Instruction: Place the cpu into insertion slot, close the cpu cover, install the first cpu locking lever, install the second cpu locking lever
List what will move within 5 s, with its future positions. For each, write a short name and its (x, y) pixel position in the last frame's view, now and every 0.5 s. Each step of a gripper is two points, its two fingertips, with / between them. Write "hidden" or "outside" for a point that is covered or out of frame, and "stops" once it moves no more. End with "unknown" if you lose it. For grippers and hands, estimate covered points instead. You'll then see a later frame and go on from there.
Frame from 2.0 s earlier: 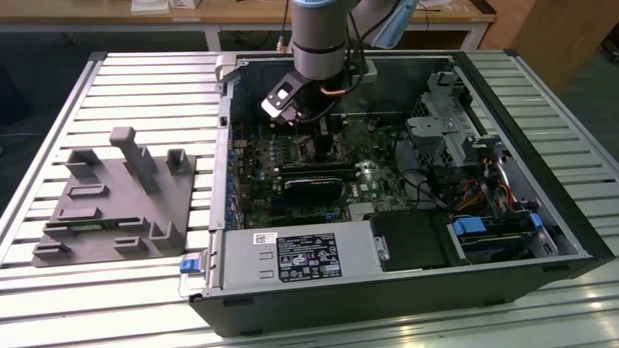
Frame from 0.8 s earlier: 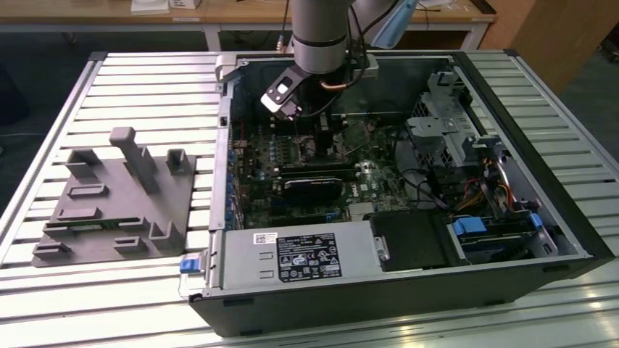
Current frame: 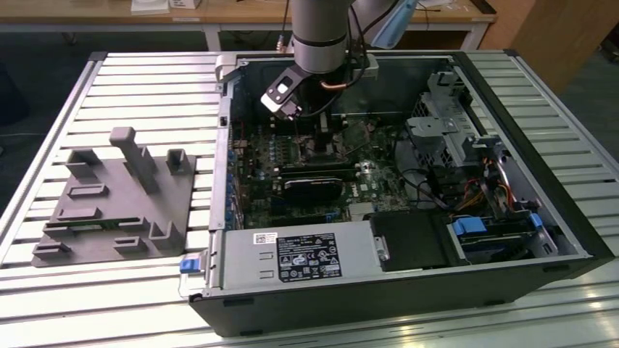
gripper: (320, 157)/(318, 143) (320, 153)/(318, 147) (319, 150)/(319, 150) (319, 150)/(319, 150) (319, 151)/(319, 150) (319, 150)/(319, 150) (319, 151)/(319, 151) (319, 151)/(319, 151) (319, 147)/(319, 147) (320, 142)/(320, 141) (321, 136)/(321, 135)

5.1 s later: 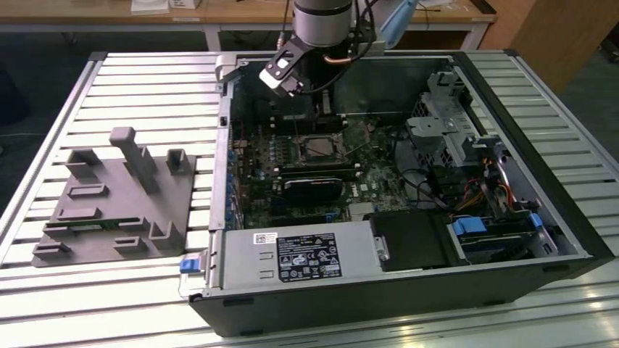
gripper: (321, 134)/(321, 134) (322, 131)/(322, 130) (322, 131)/(322, 130) (322, 131)/(322, 130) (322, 131)/(322, 130) (324, 130)/(324, 130) (327, 130)/(327, 130) (329, 130)/(329, 130) (334, 130)/(334, 130) (340, 130)/(340, 129) (344, 129)/(344, 129)

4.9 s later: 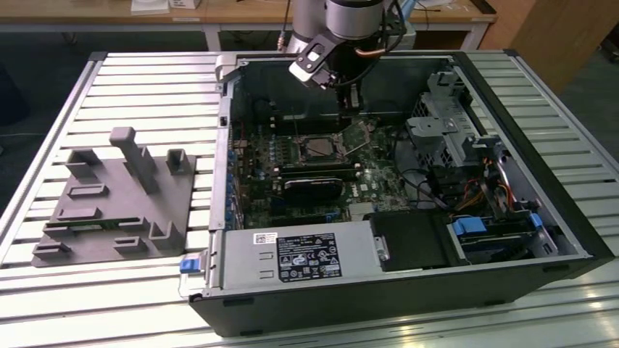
gripper: (343, 129)/(343, 129) (353, 129)/(353, 129) (359, 128)/(358, 128) (365, 128)/(365, 128) (370, 128)/(370, 127) (375, 127)/(375, 127) (377, 127)/(377, 127) (377, 127)/(377, 127) stops

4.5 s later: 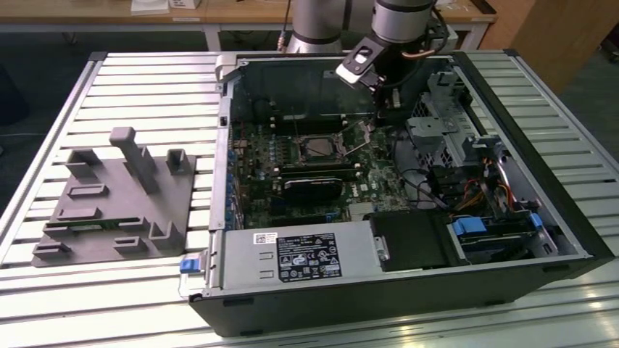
metal cpu locking lever: (359, 141) (359, 141) (359, 141) (359, 141) (359, 141) (359, 141) (358, 140) (356, 139) (355, 138) (352, 138) (346, 136)
gripper: (377, 129)/(376, 129) (376, 132)/(376, 131) (375, 135)/(375, 135) (374, 138)/(374, 137) (374, 138)/(374, 138) (371, 138)/(371, 138) (368, 138)/(368, 138) (363, 139)/(363, 139) (363, 139)/(363, 139) (361, 139)/(361, 139) (352, 139)/(352, 139)

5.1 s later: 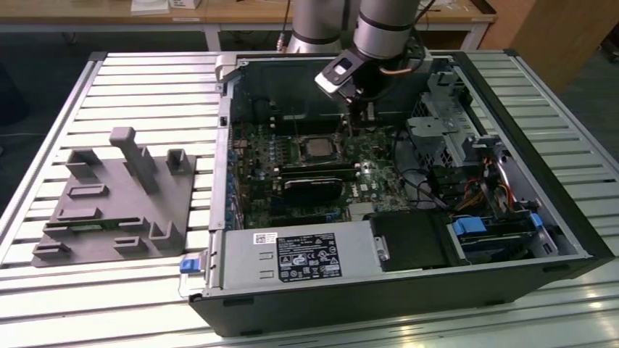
metal cpu locking lever: (344, 135) (342, 136) (340, 136) (338, 136) (336, 136) (335, 136) (335, 136) (333, 137) (329, 139) (327, 140) (325, 141)
gripper: (351, 139)/(351, 139) (343, 139)/(343, 139) (341, 140)/(341, 139) (341, 140)/(341, 139) (341, 141)/(341, 141) (341, 143)/(341, 142) (343, 144)/(342, 143) (340, 145)/(340, 145) (334, 146)/(334, 145) (329, 146)/(329, 146) (328, 146)/(328, 146)

